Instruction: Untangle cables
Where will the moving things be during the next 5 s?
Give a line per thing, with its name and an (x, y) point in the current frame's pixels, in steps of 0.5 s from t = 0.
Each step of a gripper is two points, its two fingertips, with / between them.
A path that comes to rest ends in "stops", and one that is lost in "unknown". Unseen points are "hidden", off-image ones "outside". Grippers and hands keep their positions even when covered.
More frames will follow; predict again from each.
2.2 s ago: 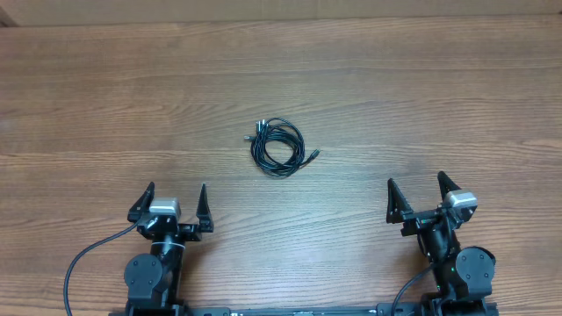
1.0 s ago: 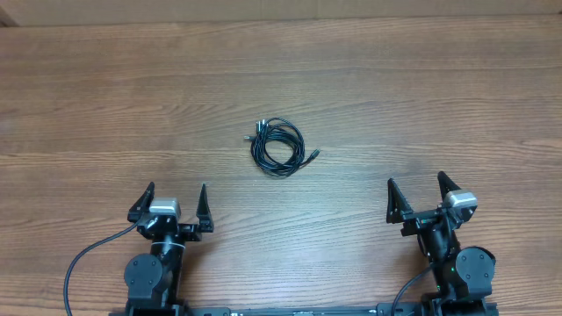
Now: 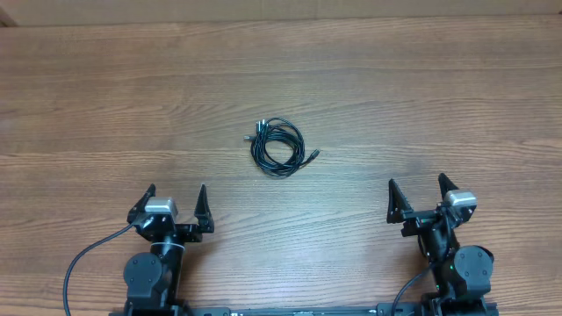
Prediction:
black cable: (278, 147) (278, 147) (278, 147) (278, 147) (278, 147) (280, 147) (289, 144) (299, 169) (294, 158) (289, 147) (300, 145)
black cable: (278, 147) (278, 147) (278, 147) (278, 147) (278, 147) (279, 147) (287, 143) (283, 149) (284, 147) (284, 146) (293, 145)
black cable: (278, 149) (278, 149) (278, 149) (278, 149) (278, 149) (279, 149) (287, 142) (282, 139) (284, 130) (286, 121) (300, 119)
robot's left gripper: (157, 187)/(203, 188) (158, 191)/(203, 189) (160, 176)/(206, 171) (185, 137)/(225, 132) (236, 152)/(265, 147) (255, 159)/(267, 155) (279, 129)/(279, 129) (307, 118)/(307, 118) (319, 114)/(319, 114) (286, 102)/(286, 102) (302, 96)/(302, 96)
robot's right gripper: (394, 181)/(439, 176) (400, 177)/(446, 176) (400, 163)/(446, 166) (392, 146)/(437, 149) (392, 143)/(436, 146) (392, 144)/(436, 146) (376, 141)/(415, 141) (341, 147)/(368, 147) (336, 138)/(351, 138) (334, 134)/(350, 135) (318, 133)/(327, 130)

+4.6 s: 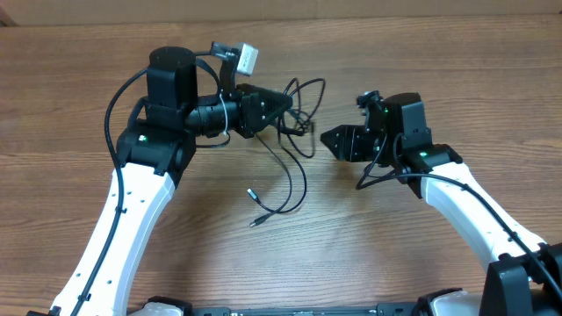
black cable: (292, 147) (302, 144) (309, 142) (308, 142) (297, 175) (295, 181) (297, 180) (298, 180) (297, 158) (286, 148) (278, 153)
black cable: (287, 146) (295, 144) (301, 143) (299, 143) (292, 164) (294, 168) (299, 167) (300, 168) (303, 144) (296, 134) (291, 141)
black cable: (294, 120) (301, 119) (306, 116) (302, 124) (306, 150) (310, 159) (312, 162) (314, 159) (320, 133) (311, 124) (306, 134)
robot's left gripper: (291, 101)/(291, 101) (302, 98)/(302, 98) (302, 99)/(302, 99) (297, 97)/(297, 97) (245, 111)/(264, 109) (278, 132)/(291, 133) (279, 157)/(296, 157) (313, 169)/(314, 169) (316, 134)/(316, 134) (308, 141)/(308, 141) (305, 145)/(306, 145)
robot's right gripper: (323, 139)/(341, 137) (323, 130)/(323, 129) (319, 121)/(337, 115) (323, 130)/(323, 130) (311, 146)/(311, 146) (309, 144)/(311, 143) (358, 144)/(370, 146) (360, 145)/(374, 149) (336, 153)/(350, 153) (332, 145)/(345, 145) (326, 141)/(341, 140)

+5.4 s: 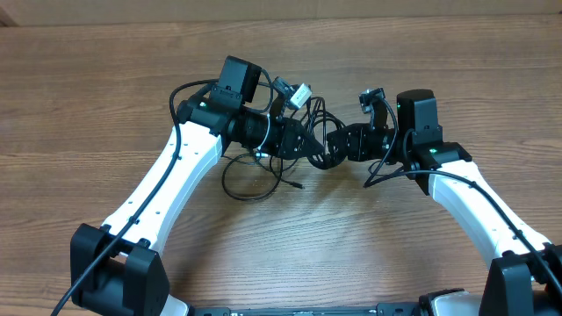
black cable: (283, 154) (294, 153) (292, 158) (288, 158) (285, 157) (283, 154) stops
black cable: (299, 144) (286, 152) (276, 150) stops
black cable: (321, 140) (297, 147) (277, 148) stops
robot's left gripper: (321, 149)/(321, 149) (288, 155)/(288, 155) (238, 123)/(261, 122) (263, 135)/(285, 137) (289, 140)/(304, 143) (263, 144)/(287, 145) (276, 150)/(303, 150) (277, 152)/(304, 153) (277, 148)/(297, 149) (276, 140)/(291, 141) (285, 146)/(298, 146)
robot's right gripper: (332, 137)/(332, 137) (346, 149)/(346, 149) (350, 142)/(350, 142) (339, 147)/(339, 147) (329, 149)/(329, 149) (319, 124)/(319, 124) (322, 62)/(322, 62) (354, 69)/(361, 70) (362, 115)/(377, 118) (363, 117)/(378, 119) (363, 119)/(379, 122)

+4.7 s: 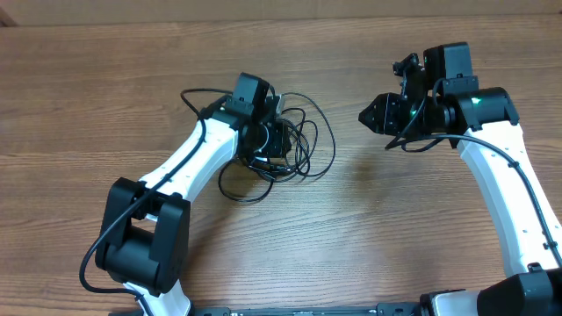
black cable: (284, 150) (284, 150) (282, 150) (280, 152) (279, 152) (279, 152) (281, 154) (362, 124) (475, 136) (522, 156) (522, 162)
black cable: (277, 152) (277, 152) (278, 151) (277, 152) (276, 152) (275, 152) (272, 152) (250, 148) (246, 148) (261, 144) (273, 115)
black cable: (279, 151) (279, 151) (280, 150) (279, 151) (277, 151) (277, 151) (277, 150) (276, 141) (261, 133) (254, 131) (256, 126)
robot's left gripper: (276, 148)/(290, 148) (295, 152)/(299, 152) (303, 149)/(303, 149) (285, 153)/(285, 153) (278, 151)/(278, 151) (277, 151)/(277, 151) (273, 156)/(273, 156) (199, 154)/(200, 154) (171, 154)/(171, 154) (247, 138)/(247, 138) (272, 66)/(272, 66)
robot's right gripper: (363, 119)/(379, 121) (363, 120)/(379, 123) (356, 127)/(372, 130) (312, 141)/(328, 140) (301, 140)/(318, 140) (301, 145)/(317, 146) (318, 156)/(318, 156) (446, 114)/(446, 114) outside (520, 92)/(551, 116) (412, 79)/(443, 90)

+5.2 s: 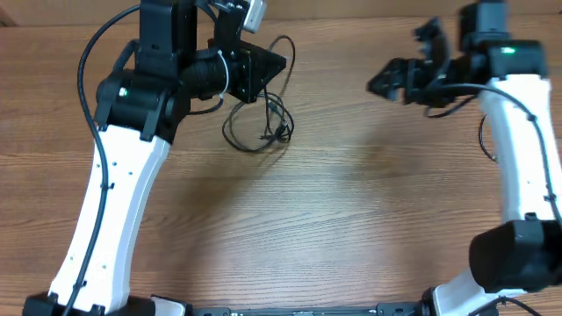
black cable: (275, 98) (270, 97) (266, 96) (262, 95) (301, 85) (346, 74) (371, 72) (463, 90) (513, 139) (505, 154) (505, 155)
black cable: (256, 123) (256, 122) (255, 121) (254, 119) (274, 117) (304, 117) (323, 123) stops
robot's left gripper: (283, 62)/(283, 62) (275, 58)/(275, 58) (261, 41)/(262, 41) (259, 40)/(259, 40) (227, 78)/(244, 71) (242, 99)/(253, 95) (276, 118)/(293, 113) (282, 122)/(300, 118) (280, 125)/(299, 121) (266, 132)/(288, 128) (206, 132)/(230, 123)
robot's right gripper: (371, 89)/(402, 93) (308, 129)/(338, 121) (269, 135)/(289, 110) (262, 100)/(262, 100) (348, 78)/(348, 78) outside outside outside outside (526, 36)/(560, 66) (398, 69)/(435, 80)

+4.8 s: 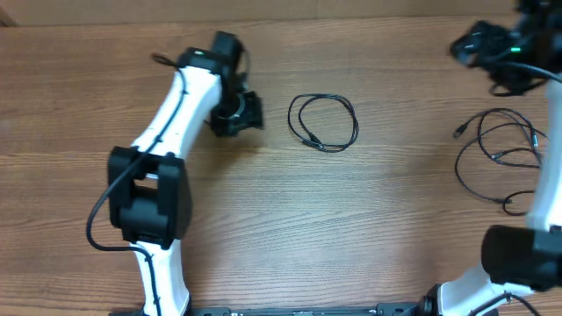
black cable: (323, 123) (323, 123) (323, 123) (323, 123) (319, 122) (319, 129) (359, 102) (406, 116) (420, 122) stops
robot's left gripper: (236, 134)/(259, 127) (183, 137)/(211, 129) (196, 151)/(226, 146) (211, 138)/(245, 135) (210, 137)/(247, 134) (210, 136)/(248, 132) (210, 131)/(251, 127) stops
robot's right gripper: (442, 55)/(480, 73) (362, 90)/(398, 98) (353, 106)/(383, 113) (347, 130)/(369, 134) (343, 130)/(356, 133) (354, 136)/(354, 136) (365, 46)/(365, 46) (528, 9)/(528, 9) (560, 41)/outside (453, 93)/(484, 116) (419, 99)/(430, 139)

